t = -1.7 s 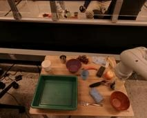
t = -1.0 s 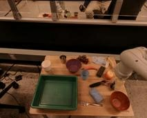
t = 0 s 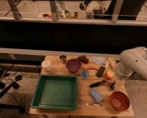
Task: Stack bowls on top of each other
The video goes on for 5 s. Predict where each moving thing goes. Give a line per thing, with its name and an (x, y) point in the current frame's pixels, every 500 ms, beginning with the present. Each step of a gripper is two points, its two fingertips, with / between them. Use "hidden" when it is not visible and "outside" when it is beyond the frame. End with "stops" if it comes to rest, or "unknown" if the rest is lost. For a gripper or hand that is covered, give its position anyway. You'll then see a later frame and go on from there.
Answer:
robot's right gripper: (116, 87)/(112, 70) (116, 87)/(112, 70) (119, 88)/(115, 70) (127, 92)/(123, 73) (128, 93)/(124, 75) (126, 95)/(123, 76) (126, 97)/(123, 79) (127, 97)/(123, 79) (126, 96)/(121, 79) (126, 96)/(122, 79) (125, 96)/(121, 80)

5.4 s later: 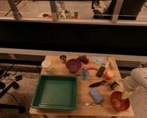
red bowl: (120, 101) (120, 101) (120, 101) (120, 101) (122, 101) (121, 99) (120, 96) (120, 93) (115, 88) (111, 83) (107, 81)
robot's right gripper: (123, 97)/(119, 80) (122, 98)/(118, 82) (121, 98)/(118, 83) (120, 93)/(118, 88) (119, 91)/(119, 90) (119, 89)/(118, 88) (121, 86)/(121, 85) (118, 82)/(118, 81) (114, 76)/(113, 75) (107, 73)/(107, 72) (102, 70)/(101, 69)

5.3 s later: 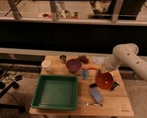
red bowl: (104, 80) (104, 80) (100, 78) (93, 72) (87, 68) (83, 66) (80, 66) (79, 65) (79, 64) (78, 64) (75, 64)
robot's right gripper: (101, 70)/(101, 69) (101, 70)/(101, 69) (100, 70)/(100, 69) (89, 63)/(88, 62) (83, 59)/(83, 58) (79, 58)/(78, 57) (75, 57)/(74, 56) (73, 56)/(73, 55) (74, 56)/(73, 55) (73, 56)/(73, 55) (70, 56)/(70, 55)

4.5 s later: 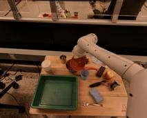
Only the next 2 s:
red bowl: (78, 64) (75, 64) (74, 63) stops
robot's right gripper: (73, 56)/(73, 55) (70, 56)/(70, 55) (69, 56)/(68, 55) (70, 58)/(66, 53) (73, 61)/(64, 50)

